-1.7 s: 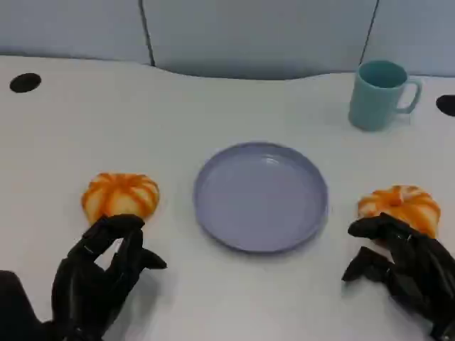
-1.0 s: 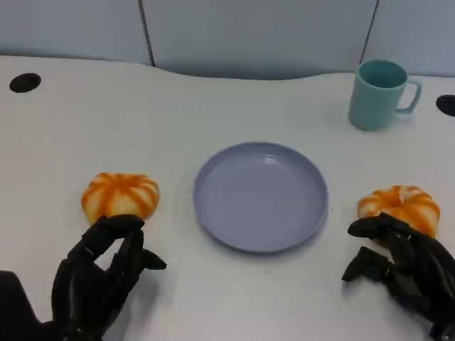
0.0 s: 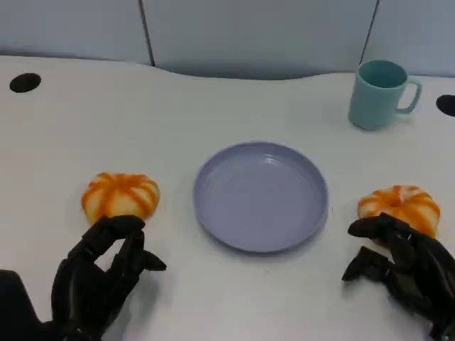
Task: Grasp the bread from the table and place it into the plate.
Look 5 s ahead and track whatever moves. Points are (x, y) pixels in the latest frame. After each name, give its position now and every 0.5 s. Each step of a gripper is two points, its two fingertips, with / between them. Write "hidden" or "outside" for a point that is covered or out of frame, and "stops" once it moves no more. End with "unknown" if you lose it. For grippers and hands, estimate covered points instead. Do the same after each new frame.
orange striped bread roll: (120, 202) (120, 202) (120, 202) (120, 202) (121, 202) (124, 201) (128, 201) (132, 204) (130, 199) (143, 166) (176, 138)
left gripper: (166, 267)/(144, 224) (155, 256)/(142, 195) (144, 245)/(141, 166) (136, 230)/(139, 159) (130, 219)/(139, 160) (132, 224)/(146, 174) (137, 226)/(149, 179) (143, 229)/(153, 190) (145, 226)/(148, 191) (157, 197)/(158, 158) (184, 168)/(191, 128)
right gripper: (343, 278)/(349, 230) (339, 278)/(345, 229) (335, 277)/(341, 228) (332, 277)/(338, 228) (330, 278)/(336, 229) (332, 281)/(339, 231) (338, 283)/(345, 233) (345, 289)/(352, 239) (345, 288)/(351, 238) (343, 284)/(350, 234) (340, 281)/(347, 231)

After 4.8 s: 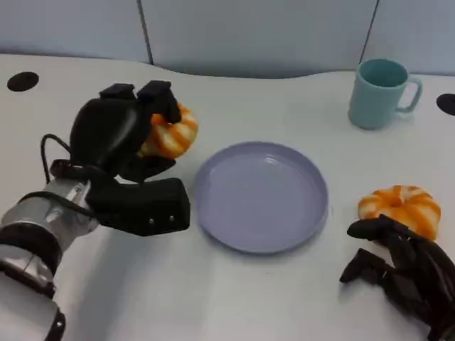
orange striped bread roll: (161, 131) (198, 148) (235, 166) (264, 183) (263, 198) (269, 210) stops
left gripper: (174, 162)/(176, 120) (200, 177)/(214, 140) (225, 192)/(252, 160) (245, 205)/(284, 177) (247, 210)/(286, 169) (255, 204)/(286, 136) (254, 200)/(267, 124) (226, 220)/(224, 154) (199, 239)/(181, 183) (181, 254)/(156, 205) (180, 262)/(158, 214)
right gripper: (341, 281)/(348, 231) (339, 281)/(346, 231) (337, 281)/(344, 231) (335, 282)/(342, 232) (335, 282)/(341, 232) (334, 282)/(340, 232) (333, 282)/(340, 233) (333, 283)/(339, 234) (332, 284)/(339, 235) (334, 285)/(340, 235) (339, 285)/(345, 235)

